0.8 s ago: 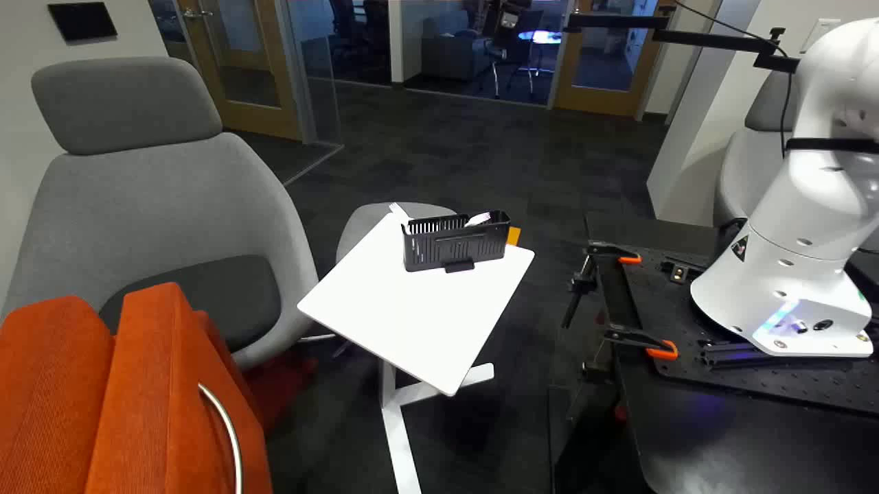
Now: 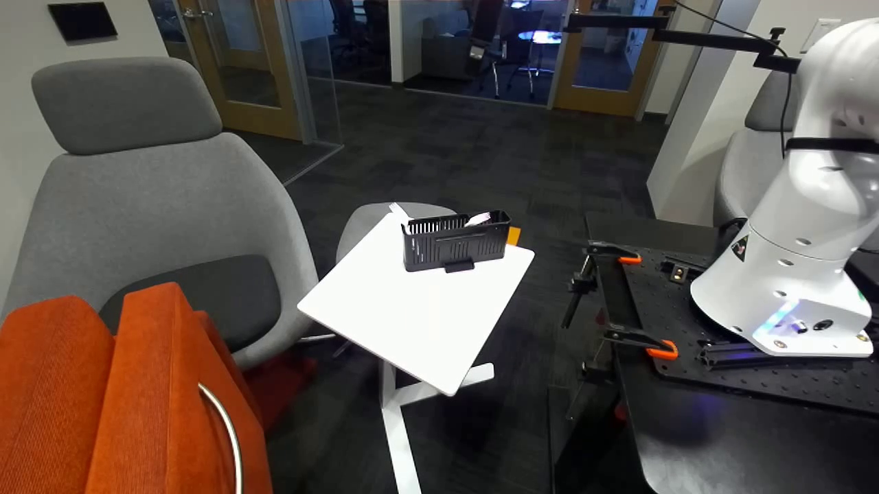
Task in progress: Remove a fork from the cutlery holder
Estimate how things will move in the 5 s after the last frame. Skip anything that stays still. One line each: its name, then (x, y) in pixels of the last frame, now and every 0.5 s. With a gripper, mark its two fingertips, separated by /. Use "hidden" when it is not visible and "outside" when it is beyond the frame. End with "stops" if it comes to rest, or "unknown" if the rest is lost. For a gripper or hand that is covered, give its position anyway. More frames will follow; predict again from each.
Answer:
gripper: (467, 63)/(466, 76) (437, 116)/(422, 130) (430, 141)/(412, 156) (432, 148)/(415, 166) (437, 176)/(421, 193) (432, 199)/(422, 211) (426, 209)/(416, 221) (421, 216)/(414, 224) (419, 224)/(414, 231) (415, 229)/(409, 235) (408, 233)/(406, 235)

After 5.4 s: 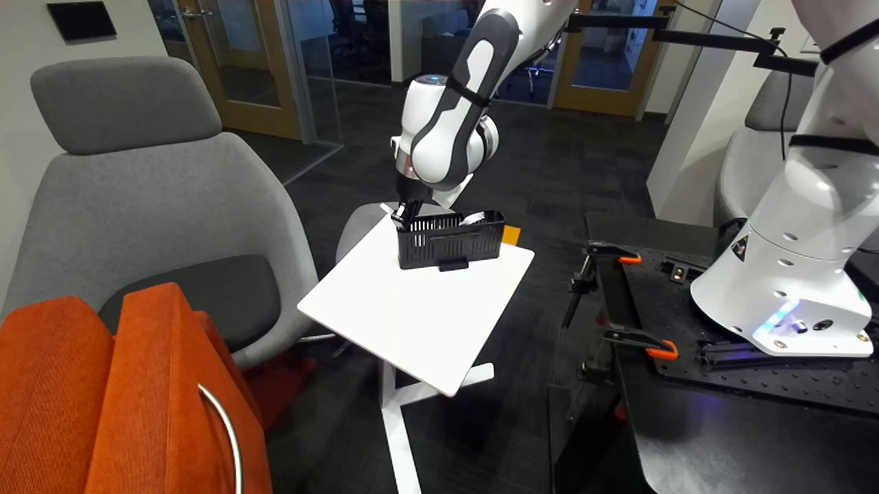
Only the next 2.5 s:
white plastic fork: (407, 229) (405, 202) (407, 183) (423, 209) (440, 251) (444, 284)
gripper: (405, 232)/(404, 234) (405, 211)/(403, 213) (407, 178)/(406, 180) (431, 212)/(431, 215) (447, 255)/(448, 258) (446, 287)/(447, 290)

